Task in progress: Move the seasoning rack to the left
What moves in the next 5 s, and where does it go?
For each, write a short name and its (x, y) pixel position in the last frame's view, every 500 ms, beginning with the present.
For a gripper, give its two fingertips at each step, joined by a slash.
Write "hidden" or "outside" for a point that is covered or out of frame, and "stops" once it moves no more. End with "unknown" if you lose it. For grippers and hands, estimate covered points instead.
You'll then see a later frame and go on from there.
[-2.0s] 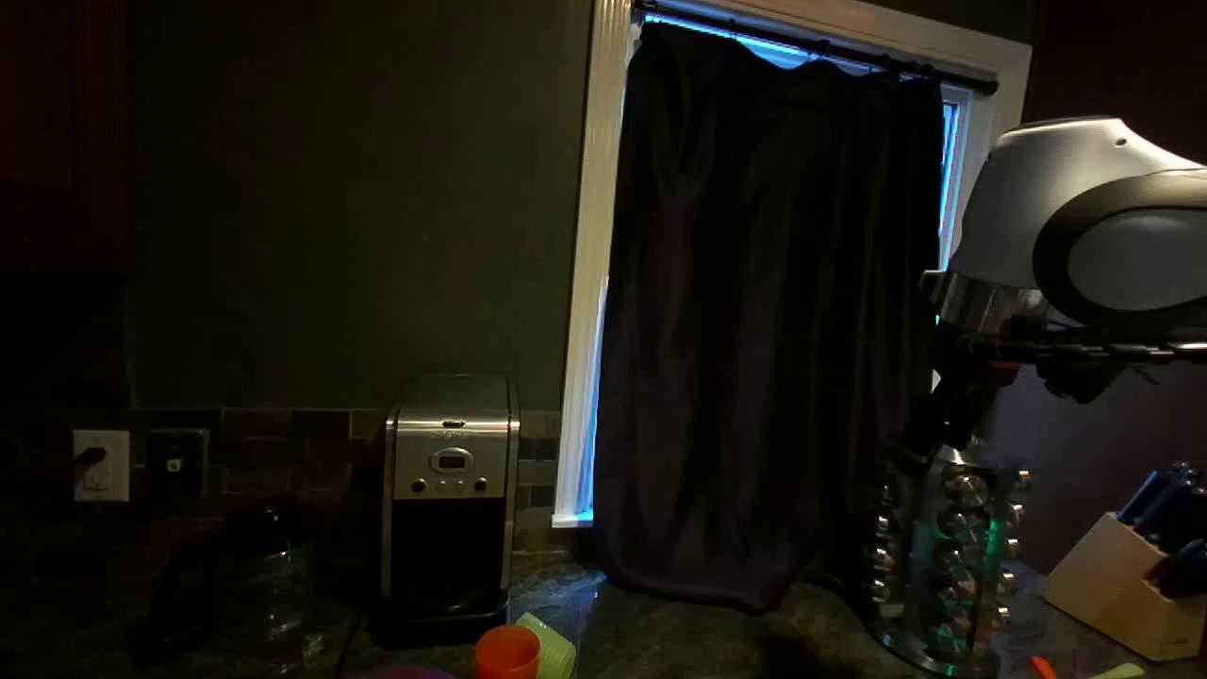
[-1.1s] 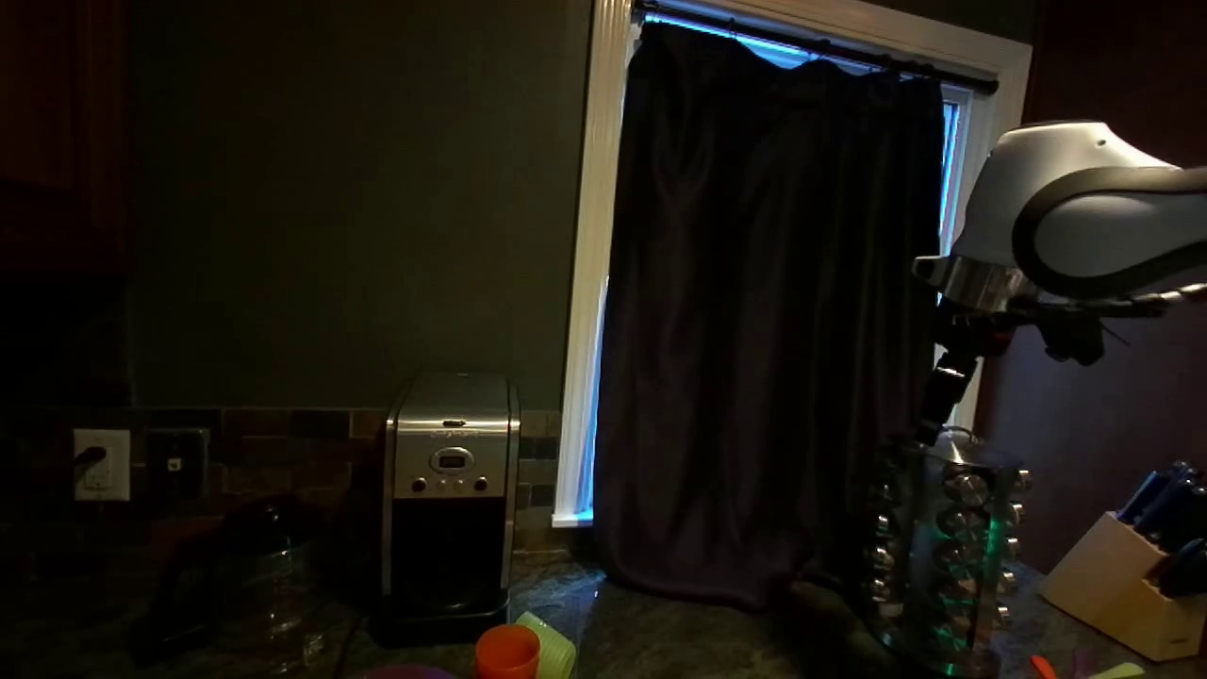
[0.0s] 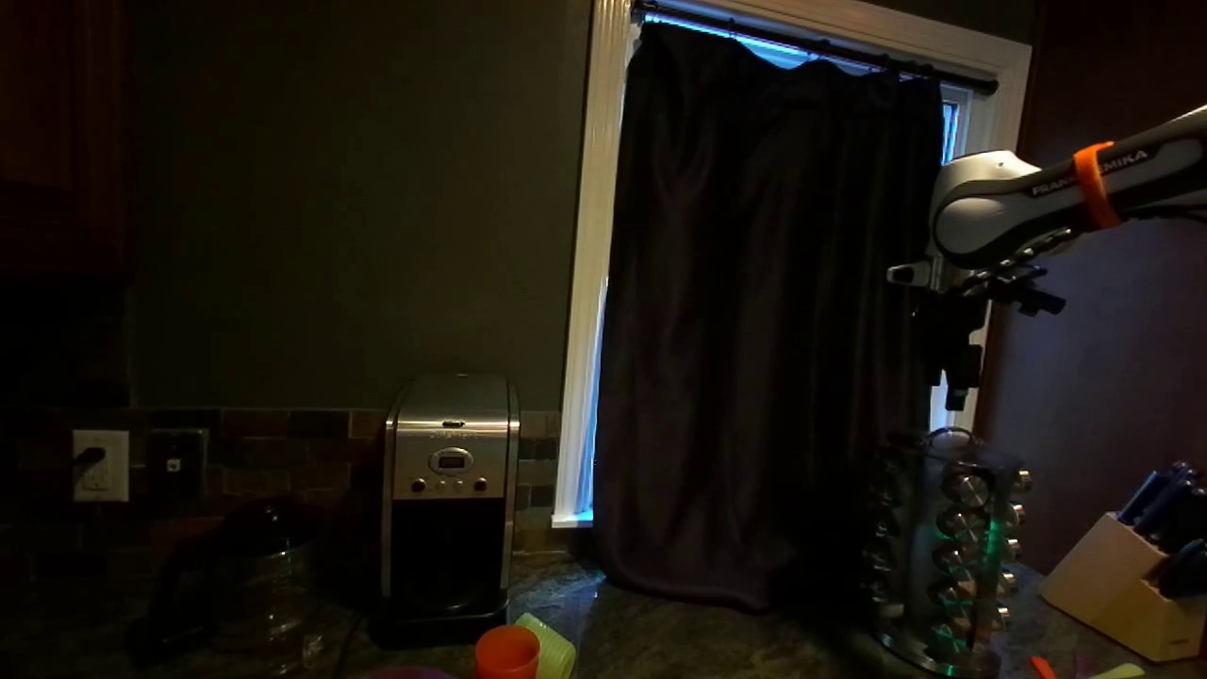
gripper: (933, 386)/(954, 410) (925, 391)/(948, 417) (928, 415)/(958, 441) (936, 426)/(959, 443) (944, 435)/(951, 439) (944, 435)/(952, 440) (948, 438)/(965, 446) stops

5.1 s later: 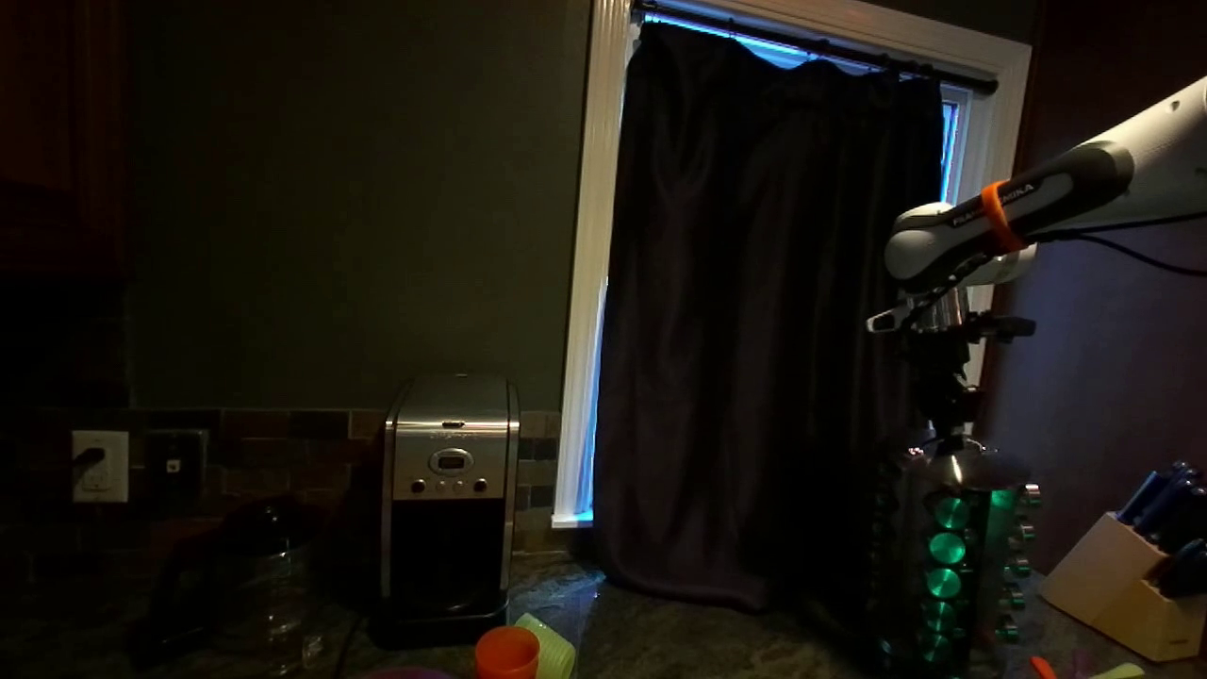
steel seasoning rack with jars: (949, 566) (943, 568) (939, 569) (927, 567) (912, 564) (894, 561) stops
gripper: (950, 447)/(957, 450) (938, 449)/(946, 451) (938, 455)/(945, 455) (916, 456)/(922, 455) (897, 457)/(902, 455) (886, 456)/(890, 453) (876, 450)/(880, 447) (860, 432)/(860, 430) (888, 417)/(872, 407) (939, 418)/(909, 400) (945, 428)/(913, 398)

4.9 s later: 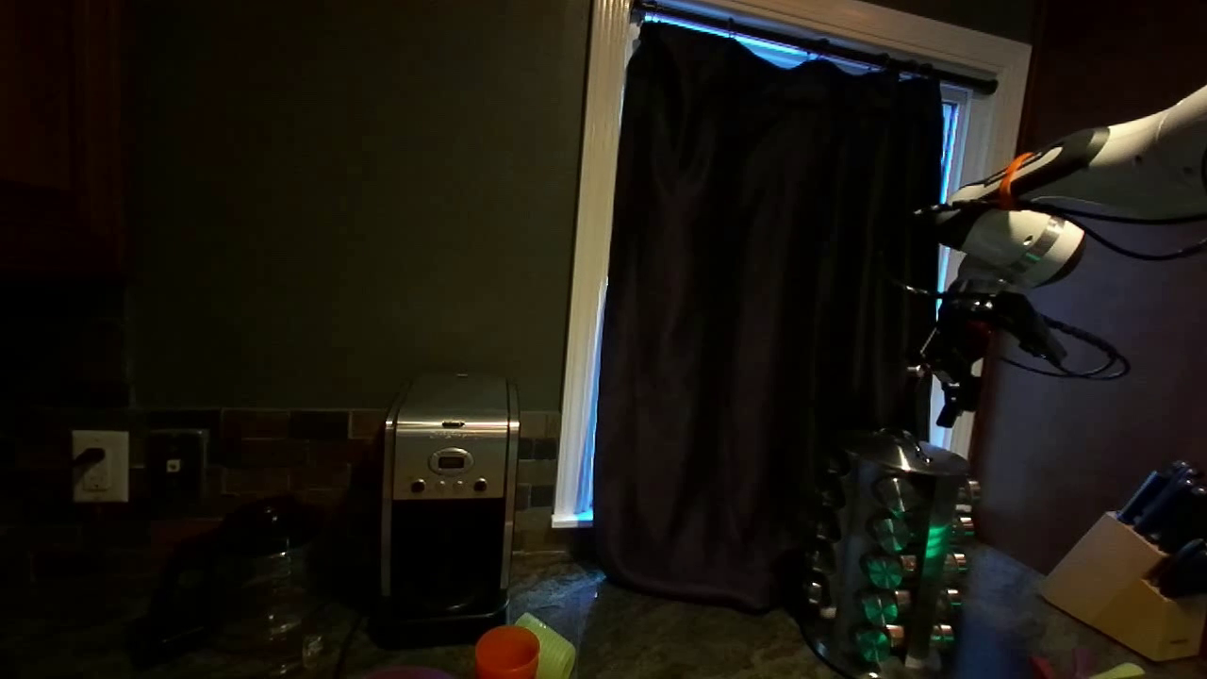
gripper: (945, 428)/(914, 398) (932, 423)/(902, 389) (898, 428)/(875, 383) (902, 415)/(881, 369) (909, 419)/(885, 373) (908, 436)/(882, 390) (907, 441)/(879, 394) (905, 443)/(878, 393) (903, 445)/(878, 395) (898, 444)/(880, 404) (895, 444)/(891, 433)

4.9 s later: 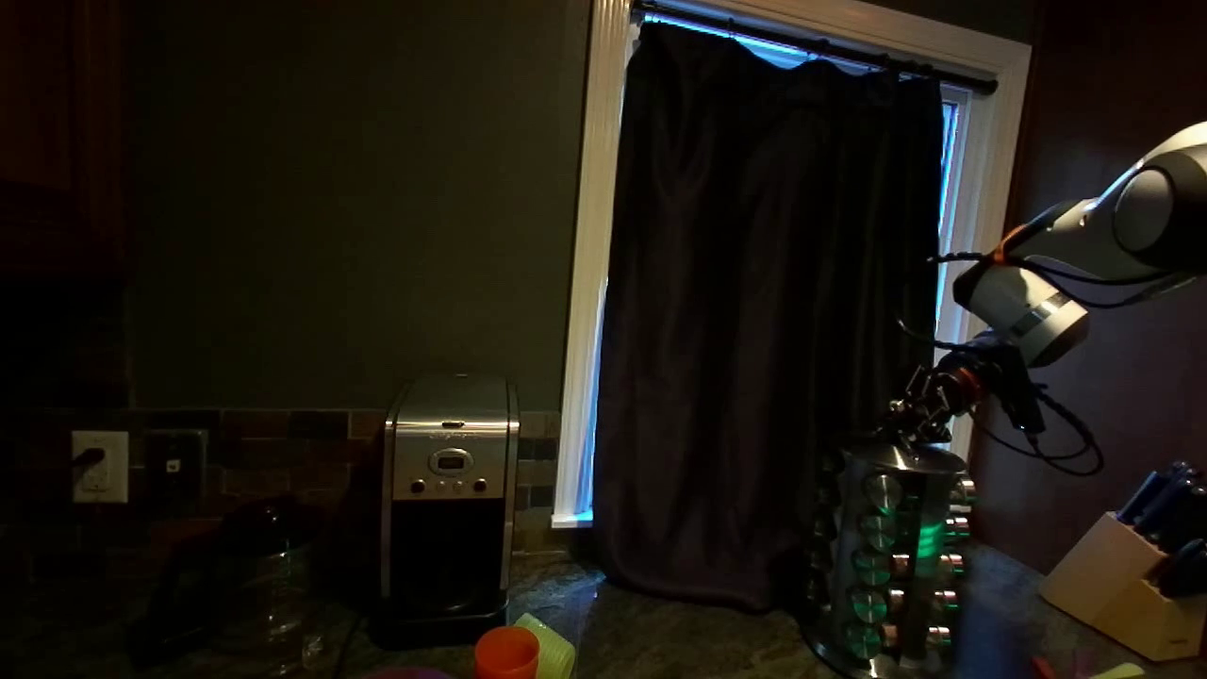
steel seasoning rack with jars: (886, 560) (886, 560) (882, 561) (867, 563) (856, 568) (841, 575) (818, 579) (799, 579) (781, 577) (768, 578) (755, 578)
gripper: (894, 444)/(887, 425) (896, 443)/(893, 436) (892, 443)/(890, 436) (879, 443)/(877, 437) (870, 450)/(868, 443) (858, 461)/(856, 453) (834, 465)/(833, 457) (814, 464)/(812, 457) (789, 458)/(787, 451) (779, 458)/(778, 451) (759, 455)/(758, 448)

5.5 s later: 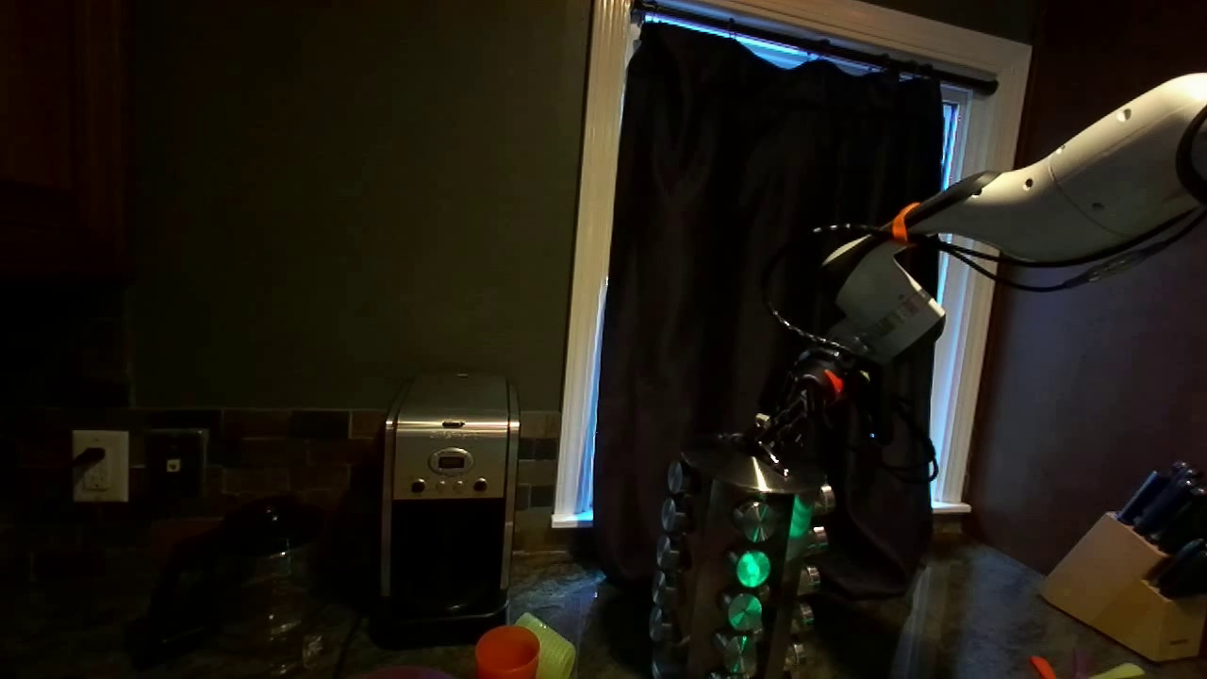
steel seasoning rack with jars: (741, 579) (740, 579) (733, 579) (724, 579) (714, 578) (703, 577) (690, 578) (678, 581) (672, 583) stops
gripper: (753, 453)/(752, 446) (751, 456)/(750, 449) (750, 456)/(749, 449) (735, 455)/(733, 447) (723, 454)/(722, 447) (719, 455)/(718, 447) (705, 457)/(704, 450) (692, 463)/(691, 456) (687, 466)/(686, 458) (678, 465)/(679, 429) (678, 467)/(680, 412)

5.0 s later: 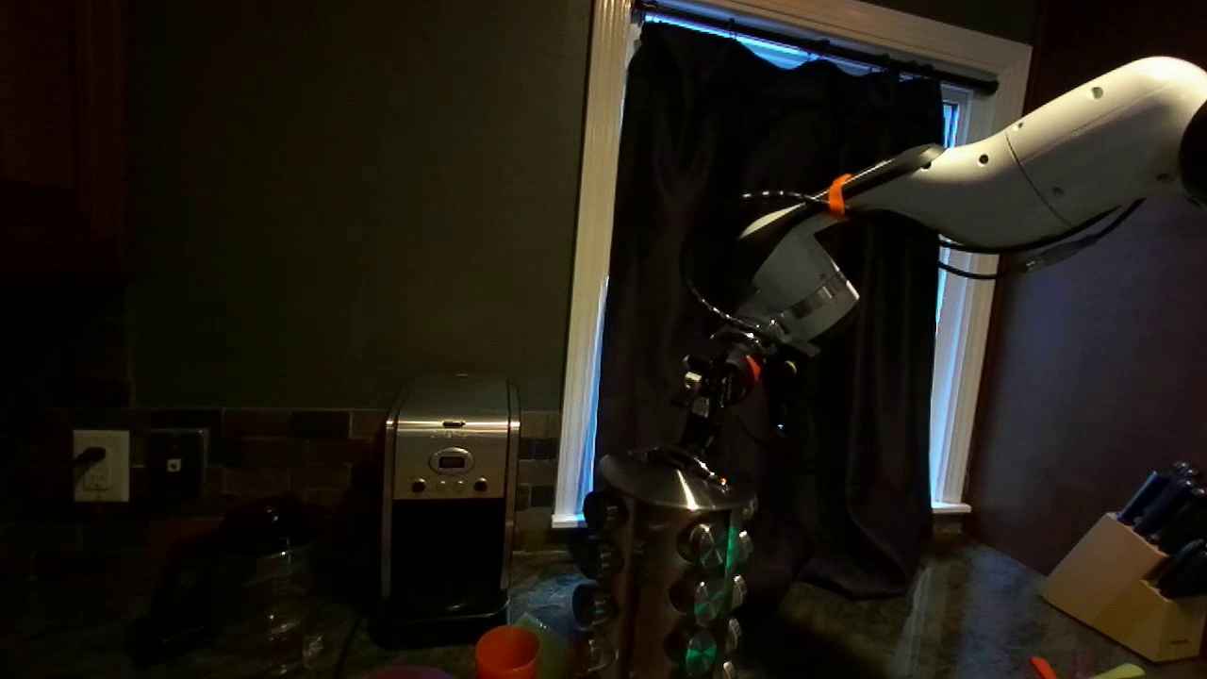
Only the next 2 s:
gripper: (678, 467)/(680, 412) (680, 457)/(681, 415) (687, 431)/(680, 407) (747, 389)/(730, 382) (831, 373)/(808, 378)

